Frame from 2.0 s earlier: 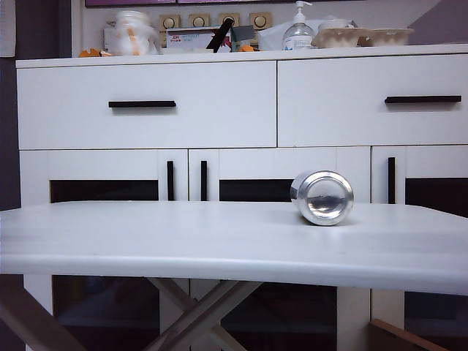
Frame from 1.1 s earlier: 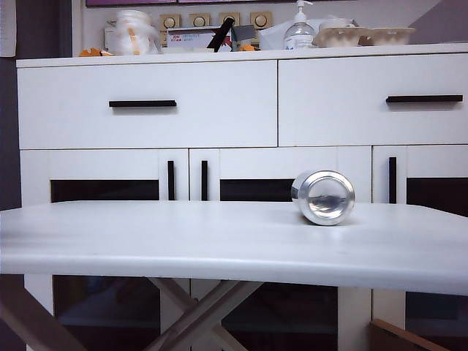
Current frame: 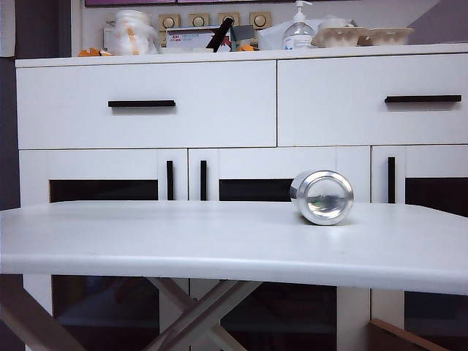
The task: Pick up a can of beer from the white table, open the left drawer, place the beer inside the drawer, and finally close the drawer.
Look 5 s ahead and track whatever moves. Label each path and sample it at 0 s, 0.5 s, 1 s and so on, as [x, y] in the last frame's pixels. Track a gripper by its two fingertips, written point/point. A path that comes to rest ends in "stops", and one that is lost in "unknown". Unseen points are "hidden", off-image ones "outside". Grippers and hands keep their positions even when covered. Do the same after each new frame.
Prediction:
silver beer can: [322, 197] [322, 197] [322, 197] [322, 197] [313, 197] [299, 197] [294, 196] [301, 194] [304, 146] [325, 66] [350, 7]
right gripper: outside outside [290, 86]/[344, 116] [293, 136]/[345, 157] [289, 164]/[342, 176] [273, 184]/[330, 194] [261, 204]/[318, 209] [269, 206]/[322, 201] [273, 157]/[328, 151] [288, 85]/[345, 79] outside

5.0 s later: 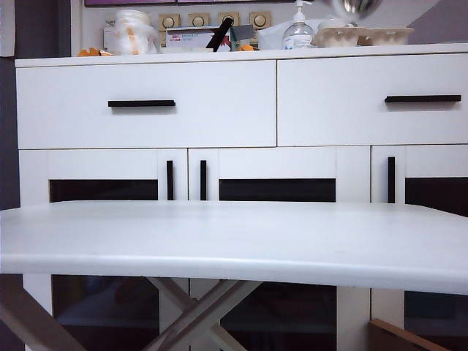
left gripper: outside outside outside outside [99, 51]/[93, 62] [109, 51]/[112, 79] [127, 76]/[128, 100] [133, 89]/[134, 113] [137, 90]/[138, 111] [140, 100]/[140, 110] [141, 101]/[141, 106]

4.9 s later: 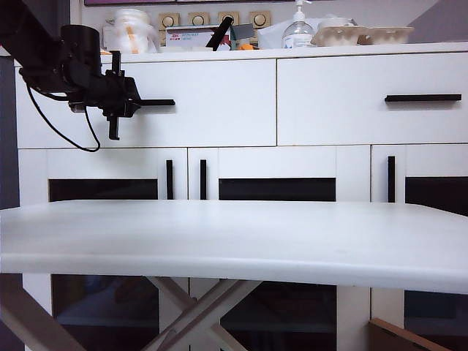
white drawer with black handle: [148, 105] [148, 105] [145, 102] [138, 99] [136, 93] [134, 85] [131, 77] [129, 71] [127, 68] stops
left gripper: [141, 101]/[141, 106] [143, 101]/[143, 106] [139, 99]/[139, 105] [128, 95]/[127, 101] [115, 87]/[114, 95] [98, 78]/[98, 88] [77, 68]/[76, 78] [57, 58]/[57, 71] [41, 51]/[40, 64] [28, 45]/[28, 59] [22, 42]/[22, 58]

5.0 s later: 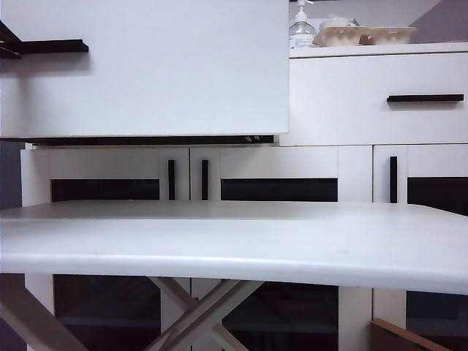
left gripper: [22, 42]/[22, 58] [18, 39]/[18, 56] [8, 0]/[18, 56] [1, 0]/[6, 53] outside outside outside outside outside outside outside

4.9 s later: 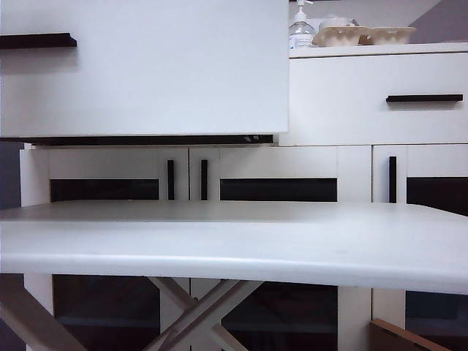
white drawer with black handle: [124, 64] [124, 64] [124, 64] [124, 65] [126, 68] [128, 71] [130, 73] [132, 78] [134, 86] [135, 93] [138, 98]
left gripper: outside outside outside outside [14, 28]/[19, 27] [32, 45]/[36, 45] [45, 59]/[50, 58] [59, 58]/[64, 57] [79, 68]/[84, 67] [98, 81]/[103, 80] [113, 85]/[117, 85]

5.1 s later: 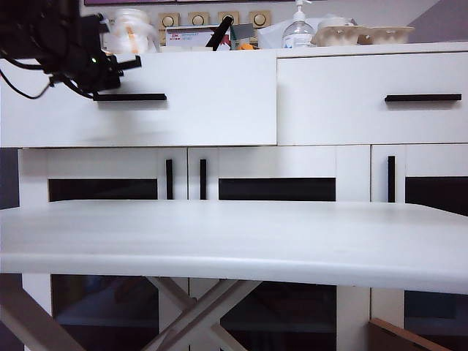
white drawer with black handle: [139, 99] [147, 103] stops
left gripper: [116, 87]/[121, 86] [130, 96]/[135, 95] [127, 85]/[132, 85] [125, 78]/[131, 78] outside outside outside outside outside outside outside

